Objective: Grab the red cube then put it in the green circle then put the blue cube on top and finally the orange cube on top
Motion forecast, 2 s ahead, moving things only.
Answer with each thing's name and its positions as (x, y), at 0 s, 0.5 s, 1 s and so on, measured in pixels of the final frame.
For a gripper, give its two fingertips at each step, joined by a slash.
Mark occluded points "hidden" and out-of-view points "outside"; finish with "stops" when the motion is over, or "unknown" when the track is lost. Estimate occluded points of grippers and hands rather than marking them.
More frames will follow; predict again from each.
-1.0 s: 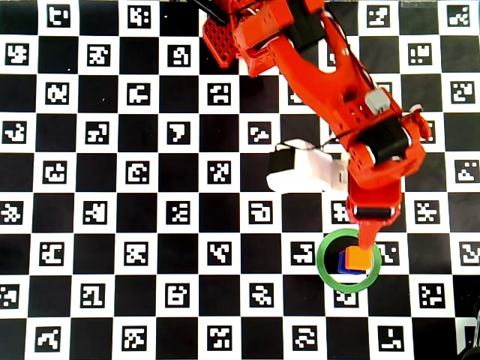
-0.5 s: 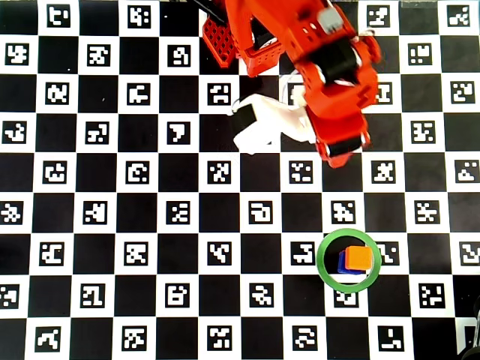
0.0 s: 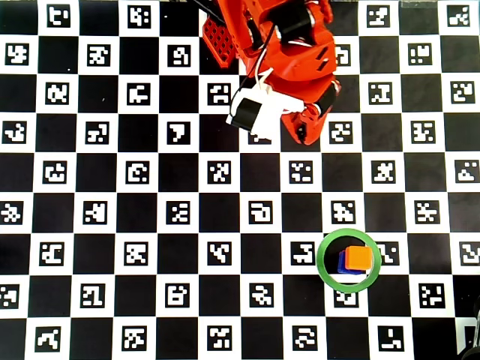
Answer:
red robot gripper: (307, 144)/(300, 142) (273, 145)/(266, 144) (258, 147)/(252, 147) (259, 137)/(253, 137) (259, 137)/(253, 137)

